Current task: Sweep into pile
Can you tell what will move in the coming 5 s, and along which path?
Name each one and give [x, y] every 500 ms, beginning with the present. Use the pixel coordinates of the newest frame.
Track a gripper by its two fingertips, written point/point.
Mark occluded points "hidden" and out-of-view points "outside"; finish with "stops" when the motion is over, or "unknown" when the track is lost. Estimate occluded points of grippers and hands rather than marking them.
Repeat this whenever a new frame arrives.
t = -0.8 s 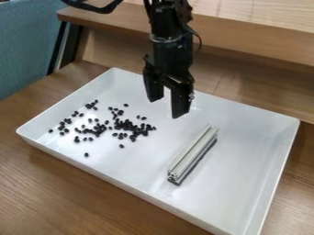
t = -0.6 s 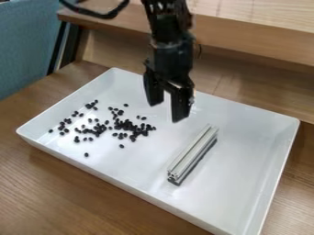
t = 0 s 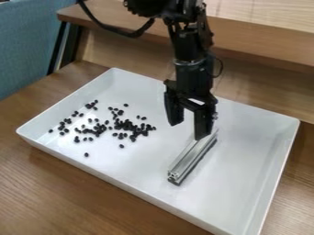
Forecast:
silver aluminium bar: [193, 154] [193, 154] [193, 155] [192, 157] [189, 160] [182, 158] [164, 143] [143, 132] [123, 125] [106, 119] [98, 117]
small black beans: [106, 126] [106, 126] [106, 126] [106, 126] [106, 126] [106, 126] [105, 125] [100, 124] [91, 122] [82, 121] [78, 122]
black robot gripper: [176, 124]/[202, 138] [182, 131]/[210, 144] [184, 150]/[210, 164] [184, 159]/[205, 172] [181, 161]/[197, 173] [174, 158]/[187, 169] [156, 143]/[169, 154] [134, 133]/[147, 143] [115, 126]/[128, 135] [98, 120]/[111, 128] [89, 118]/[104, 126]

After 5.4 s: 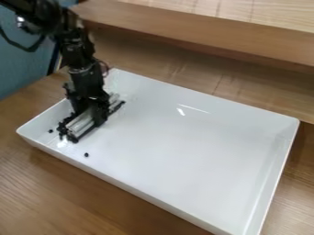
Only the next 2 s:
black robot gripper: [82, 117]/[101, 125] [76, 116]/[98, 121] [72, 113]/[95, 115] [82, 94]/[106, 98] [115, 86]/[140, 95]

